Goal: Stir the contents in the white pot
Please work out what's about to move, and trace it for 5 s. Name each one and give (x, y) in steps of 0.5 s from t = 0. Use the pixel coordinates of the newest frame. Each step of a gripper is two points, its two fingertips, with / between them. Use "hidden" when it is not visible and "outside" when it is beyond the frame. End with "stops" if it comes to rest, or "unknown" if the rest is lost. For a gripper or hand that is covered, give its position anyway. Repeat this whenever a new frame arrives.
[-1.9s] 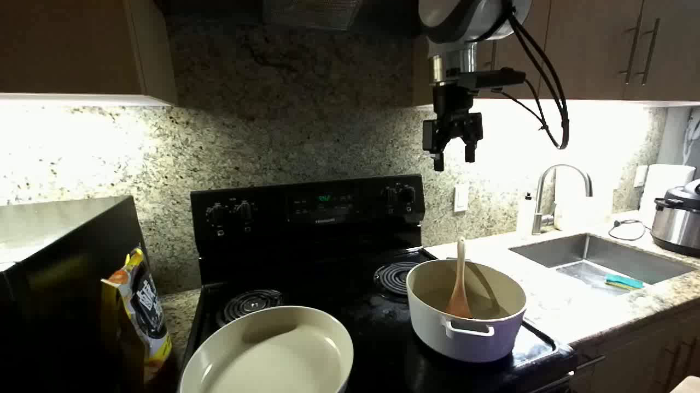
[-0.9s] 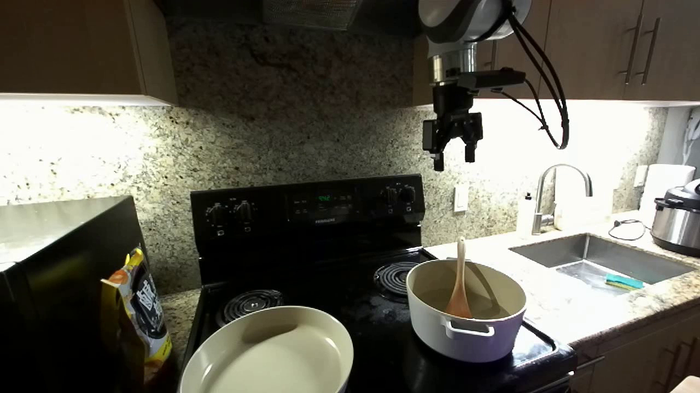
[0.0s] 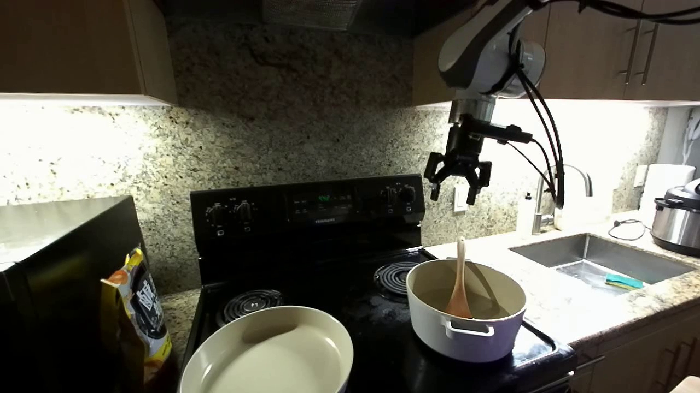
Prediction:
gripper: (469, 205)/(435, 202) (470, 230)/(435, 222) (473, 237)/(438, 229) (482, 247)/(447, 236) (473, 254)/(440, 242) (496, 260)/(466, 249) (488, 254)/(457, 243) (486, 255)/(457, 244) (470, 257)/(456, 252) (464, 254)/(461, 252) (476, 254)/(472, 253)

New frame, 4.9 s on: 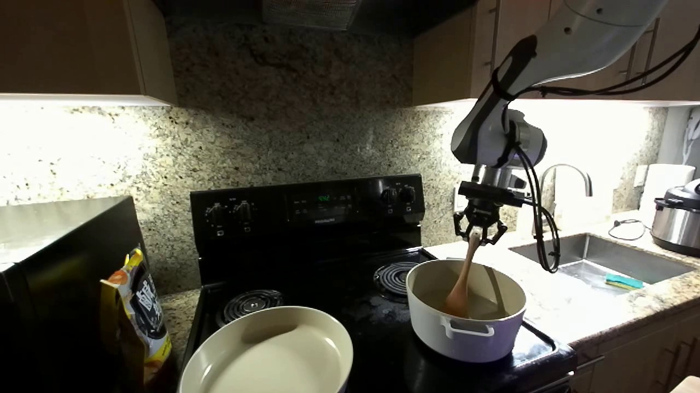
gripper: (474, 254)/(470, 253) (482, 249)/(478, 249) (480, 238)/(476, 237) (479, 239)/(476, 238) (476, 256)/(472, 256) (481, 253)/(462, 250) (495, 253)/(459, 246) (489, 258)/(462, 253) (477, 257)/(467, 255) (479, 257)/(461, 254) (478, 259)/(460, 256)

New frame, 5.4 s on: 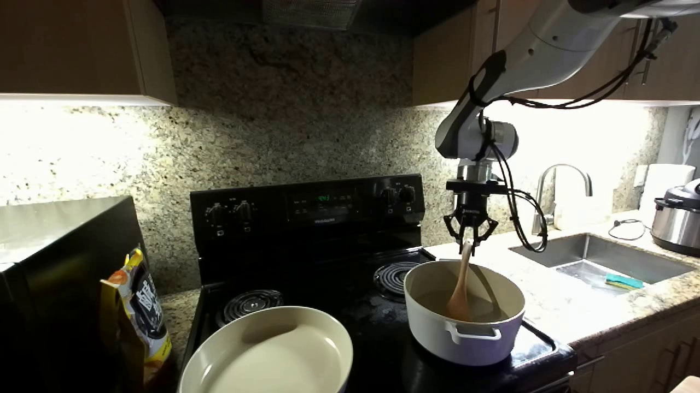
wooden spoon: (460, 291) (459, 288) (462, 282) (472, 282) (470, 286) (466, 288) (462, 288) (458, 285) (452, 282) (445, 278) (455, 273)
gripper: (472, 257)/(462, 256) (472, 253)/(463, 251) (476, 240)/(466, 239) (484, 233)/(474, 232) (477, 241)/(467, 241) (472, 244)/(461, 244) (470, 245)/(460, 244) (468, 242)/(458, 241) (468, 240)/(458, 238) (465, 237)/(456, 234) (472, 236)/(462, 234)

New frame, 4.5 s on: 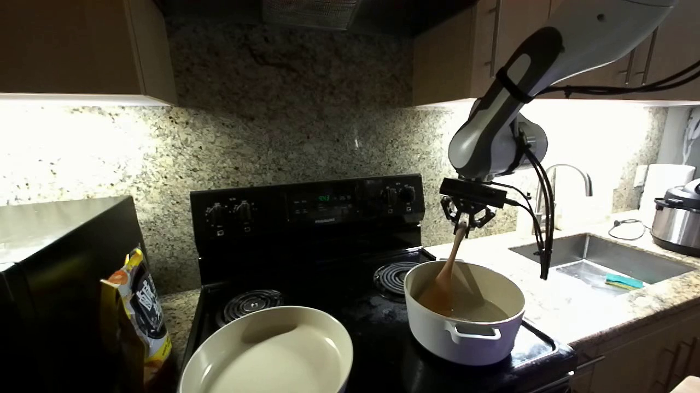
wooden spoon: (444, 277) (456, 273) (473, 268) (496, 262) (473, 263) (460, 268) (451, 274) (450, 279) (460, 283) (462, 279) (455, 276)
gripper: (466, 237)/(456, 234) (472, 236)/(462, 234) (505, 207)/(495, 205) (509, 204)/(498, 203) (487, 203)/(477, 201) (475, 213)/(465, 211) (463, 219)/(454, 217) (458, 230)/(448, 229) (469, 236)/(459, 234) (468, 223)/(458, 222) (461, 215)/(452, 215)

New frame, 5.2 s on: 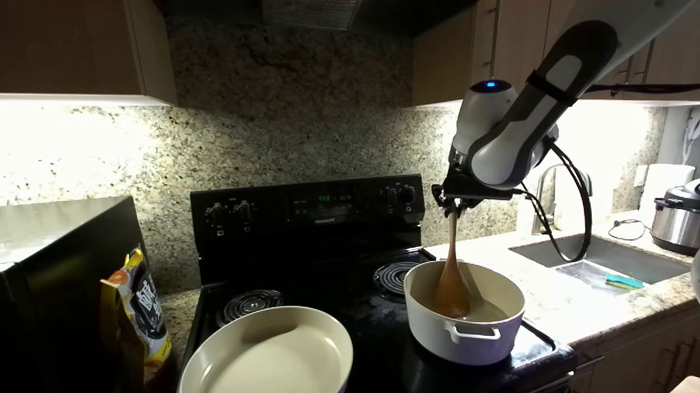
wooden spoon: (452, 275) (446, 279) (454, 283) (457, 281) (455, 280) (453, 280) (453, 283) (453, 286) (449, 287) (443, 284) (440, 283)
gripper: (456, 217)/(447, 216) (446, 227)/(437, 226) (454, 235)/(444, 235) (458, 232)/(449, 231) (457, 226)/(448, 225) (453, 232)/(443, 232) (451, 244)/(441, 243) (458, 251)/(448, 250) (456, 249)/(446, 248) (456, 244)/(446, 242) (457, 240)/(448, 237)

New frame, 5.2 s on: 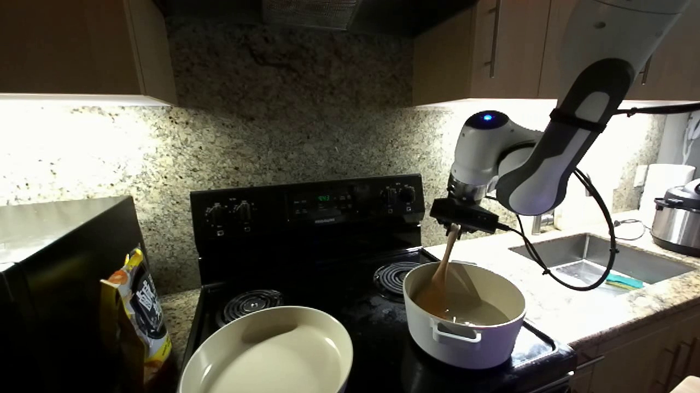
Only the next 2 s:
wooden spoon: (439, 283) (445, 288) (454, 293) (466, 295) (472, 297)
gripper: (458, 238)/(448, 235) (460, 237)/(444, 232) (467, 240)/(437, 228) (472, 254)/(440, 241) (484, 261)/(450, 248)

